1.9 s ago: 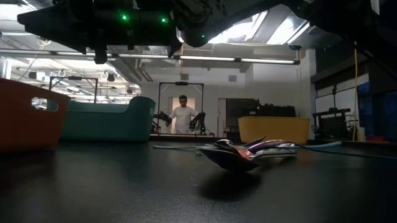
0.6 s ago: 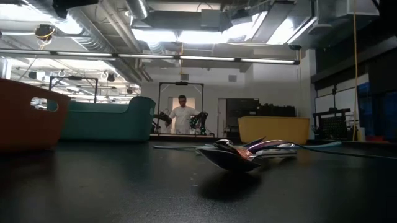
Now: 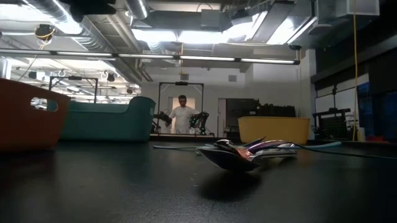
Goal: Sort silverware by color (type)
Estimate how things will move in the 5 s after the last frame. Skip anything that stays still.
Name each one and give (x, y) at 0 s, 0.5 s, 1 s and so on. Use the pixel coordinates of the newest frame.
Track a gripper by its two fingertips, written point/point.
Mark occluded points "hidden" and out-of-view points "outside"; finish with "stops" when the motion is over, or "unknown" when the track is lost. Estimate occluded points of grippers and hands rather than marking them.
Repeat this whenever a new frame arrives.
metal utensil with thin dark handle: (310, 149) (310, 149) (310, 149) (310, 149) (310, 149) (310, 149) (310, 149) (310, 149) (300, 127) (272, 98) (189, 54)
robot's left gripper: (117, 12)/(116, 3) (137, 25)/(137, 18) (141, 36)/(142, 29) (141, 36)/(142, 29) (141, 36)/(142, 30) (141, 36)/(142, 30) (141, 36)/(142, 30) (141, 36)/(142, 30) (141, 36)/(142, 30) (143, 32)/(143, 26) (133, 1)/outside
robot's right gripper: outside outside (300, 45)/(298, 48) (340, 91)/(336, 95) (352, 118)/(347, 122) (367, 154)/(361, 155) (372, 171)/(366, 170) (369, 171)/(368, 171) (358, 153)/(357, 153) (316, 112)/(316, 112) (206, 71)/(206, 71)

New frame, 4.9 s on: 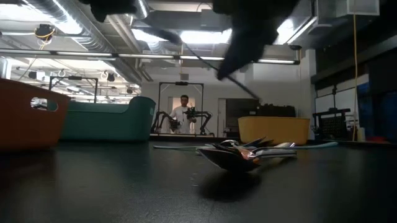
metal utensil with thin dark handle: (191, 52) (180, 59) (158, 9) hidden hidden hidden hidden hidden hidden hidden hidden
robot's left gripper: (137, 10)/(135, 1) outside outside outside outside outside outside outside outside outside outside
robot's right gripper: (219, 77)/(219, 77) (175, 51)/(175, 51) outside outside outside outside outside outside (181, 6)/(182, 14) (239, 41)/(237, 45) (239, 42)/(238, 45)

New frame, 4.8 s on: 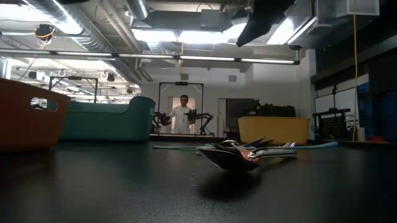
robot's right gripper: (239, 41)/(238, 45) (240, 42)/(238, 46) (241, 43)/(239, 47) (241, 43)/(239, 47) (242, 41)/(240, 45) (242, 40)/(240, 45) (241, 41)/(239, 45) (240, 47)/(239, 51) (243, 39)/(238, 46) (268, 15)/(255, 25) (281, 3)/(266, 15)

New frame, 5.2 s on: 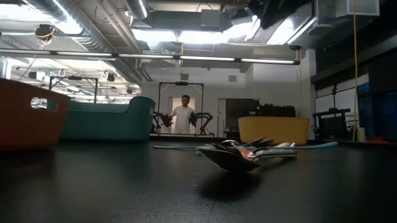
large silver spoon: (241, 159) (241, 159) (241, 159) (240, 159) (239, 159) (238, 159) (236, 157) (237, 142) (236, 115) (234, 87) (212, 83)
blue-handled utensil: (296, 147) (296, 147) (296, 147) (296, 147) (297, 147) (298, 147) (303, 148) (301, 136) (293, 144) (285, 151) (283, 153)
orange-handled utensil: (241, 151) (241, 151) (241, 151) (241, 151) (241, 151) (241, 151) (241, 151) (243, 151) (247, 151) (251, 152) (252, 152)
robot's right gripper: (280, 14)/(265, 26) (287, 85)/(268, 90) (284, 143)/(265, 140) (281, 153)/(262, 148) (285, 172)/(265, 166) (281, 172)/(272, 169) (280, 172)/(277, 171) (282, 149)/(279, 149) (286, 106)/(283, 107) (275, 90)/(272, 91) (255, 99)/(254, 99)

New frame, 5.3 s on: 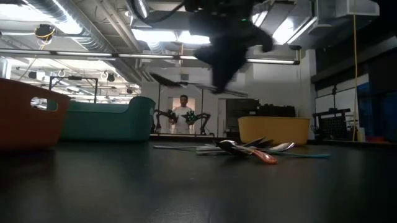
large silver spoon: (194, 85) (181, 74) (176, 73) (175, 74) (174, 72) (169, 67) (162, 61) (162, 60) (161, 59) (161, 59) (153, 60)
robot's left gripper: outside outside (127, 29)/(128, 28) (165, 39)/(166, 41) (173, 52)/(174, 53) (166, 59)/(166, 60) (156, 63)/(155, 64) stops
robot's right gripper: (217, 93)/(216, 93) (175, 73)/(175, 73) (171, 68)/(171, 68) (188, 83)/(188, 83) (181, 77)/(181, 77) (176, 72)/(176, 72) (173, 68)/(173, 68) (172, 67)/(172, 67) (171, 67)/(171, 67) (181, 63)/(182, 66) (219, 37)/(218, 42)

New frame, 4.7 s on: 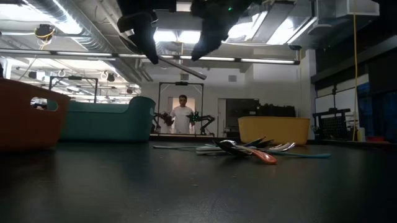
large silver spoon: (161, 59) (149, 60) (116, 81) (100, 103) hidden hidden hidden hidden hidden hidden hidden
robot's left gripper: (157, 63)/(156, 63) (149, 60)/(149, 61) (117, 85)/(117, 85) (107, 108)/(107, 109) (91, 124)/(91, 124) (88, 126)/(88, 127) (88, 125)/(87, 128) (95, 119)/(95, 121) (130, 86)/(130, 88) (151, 58)/(151, 59) (156, 50)/(155, 50)
robot's right gripper: (192, 55)/(192, 59) (232, 27)/(230, 33) (256, 28)/(254, 36) (249, 53)/(249, 60) (244, 60)/(244, 67) (240, 78)/(241, 84) (239, 88)/(241, 95) (238, 83)/(242, 92) (244, 92)/(251, 103) (245, 121)/(256, 129) (234, 135)/(247, 143)

